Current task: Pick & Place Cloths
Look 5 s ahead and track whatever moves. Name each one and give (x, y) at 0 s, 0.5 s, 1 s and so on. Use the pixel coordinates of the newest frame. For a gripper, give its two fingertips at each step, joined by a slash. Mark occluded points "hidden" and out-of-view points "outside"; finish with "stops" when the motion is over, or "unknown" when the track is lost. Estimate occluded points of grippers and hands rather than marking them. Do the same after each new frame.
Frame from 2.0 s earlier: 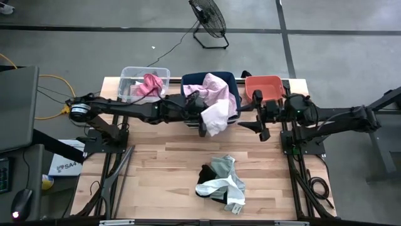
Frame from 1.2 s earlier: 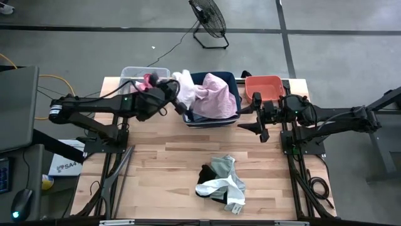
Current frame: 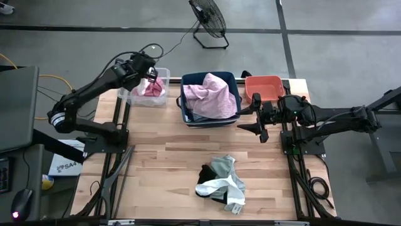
white cloth: (145, 77) (149, 80) (151, 84) stops
robot's left gripper: (139, 66)/(139, 66) (140, 69)/(140, 69) (144, 90)/(144, 90) (143, 84)/(144, 84) (148, 87)/(148, 87) (146, 87)/(152, 89) (143, 83)/(151, 85) (147, 81)/(154, 84) (152, 90)/(159, 94) (152, 99)/(158, 104) (156, 104)/(163, 109)
robot's right gripper: (237, 126)/(236, 114) (237, 126)/(235, 115) (237, 123)/(235, 112) (236, 124)/(235, 113) (235, 125)/(234, 114) (234, 126)/(233, 115) (234, 127)/(233, 117) (236, 138)/(236, 128) (242, 150)/(242, 141) (241, 159)/(242, 150) (236, 166)/(236, 157)

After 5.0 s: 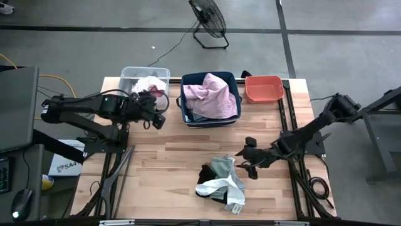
white sock: (222, 190) (222, 190) (222, 190) (222, 190) (222, 190) (222, 190) (222, 190) (224, 183) (229, 167) (240, 137) (260, 98)
robot's left gripper: (156, 104)/(163, 109) (163, 111)/(170, 117) (166, 112)/(172, 118) (166, 112)/(173, 118) (167, 112)/(173, 119) (167, 112)/(173, 119) (167, 113)/(173, 119) (168, 113)/(174, 119) (168, 113)/(174, 119) (169, 113)/(175, 119) (166, 105)/(173, 112)
robot's right gripper: (236, 166)/(236, 157) (238, 181)/(235, 171) (240, 186)/(239, 179) (237, 193)/(238, 187) (234, 191)/(234, 185) (233, 189)/(233, 185) (234, 188)/(233, 187) (234, 187)/(234, 187) (232, 171)/(232, 171) (244, 126)/(244, 126) (274, 86)/(274, 86)

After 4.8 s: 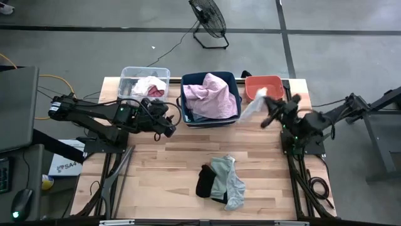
white sock: (253, 105) (271, 87) (264, 84) (263, 87) (261, 90) stops
robot's left gripper: (168, 109)/(174, 115) (166, 105)/(172, 112) (165, 106)/(171, 113) (167, 109)/(172, 117) (169, 111)/(173, 119) (169, 112)/(173, 120) (170, 113)/(173, 121) (170, 113)/(173, 121) (170, 114)/(173, 122) (176, 120)/(179, 129) (178, 121)/(181, 129)
robot's right gripper: (264, 96)/(264, 96) (278, 79)/(278, 79) (271, 76)/(271, 75) (272, 75)/(272, 75) (265, 85)/(266, 85) (260, 91)/(260, 91) (257, 91)/(263, 90) (254, 95)/(259, 94) (246, 110)/(250, 107) (248, 119)/(250, 114) (244, 138)/(245, 132)

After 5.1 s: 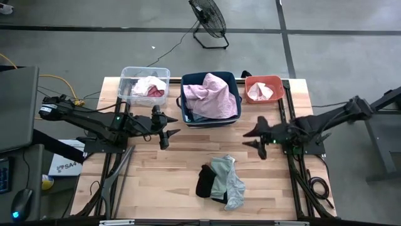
grey-green sock: (221, 176) (221, 176) (221, 176) (221, 176) (220, 176) (220, 176) (219, 175) (223, 155) (242, 117) (260, 89) (266, 78)
robot's right gripper: (243, 143)/(243, 137) (241, 166)/(240, 160) (229, 174)/(228, 167) (225, 177)/(225, 171) (225, 176)/(224, 169) (225, 173)/(224, 170) (224, 169)/(224, 169) (231, 143)/(231, 143) (251, 108)/(251, 108) (268, 84)/(269, 84) (273, 71)/(273, 71)

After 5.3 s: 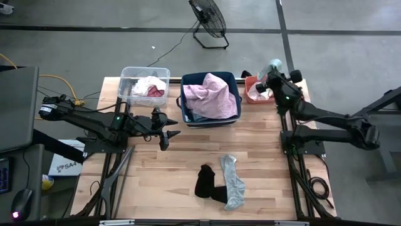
grey-green sock: (268, 74) (263, 84) (261, 88) (261, 85) (262, 85) (261, 87) stops
robot's right gripper: (272, 67)/(272, 67) (265, 76)/(265, 76) (262, 76)/(263, 76) (266, 60)/(266, 60) (264, 73)/(264, 73) (265, 82)/(265, 82) (259, 89)/(259, 89) (256, 90)/(258, 90) (253, 87)/(259, 86) (254, 89)/(259, 88) (263, 96)/(263, 96)

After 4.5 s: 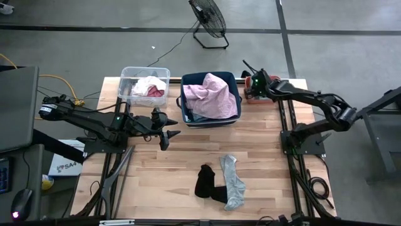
robot's right gripper: (254, 89)/(259, 88) (263, 96)/(263, 96) (265, 100)/(265, 100) (262, 95)/(262, 95) (262, 89)/(262, 89) (259, 92)/(259, 92) (257, 81)/(257, 81) (256, 84)/(256, 84) (255, 90)/(256, 90) (258, 87)/(258, 87) (251, 109)/(251, 109)

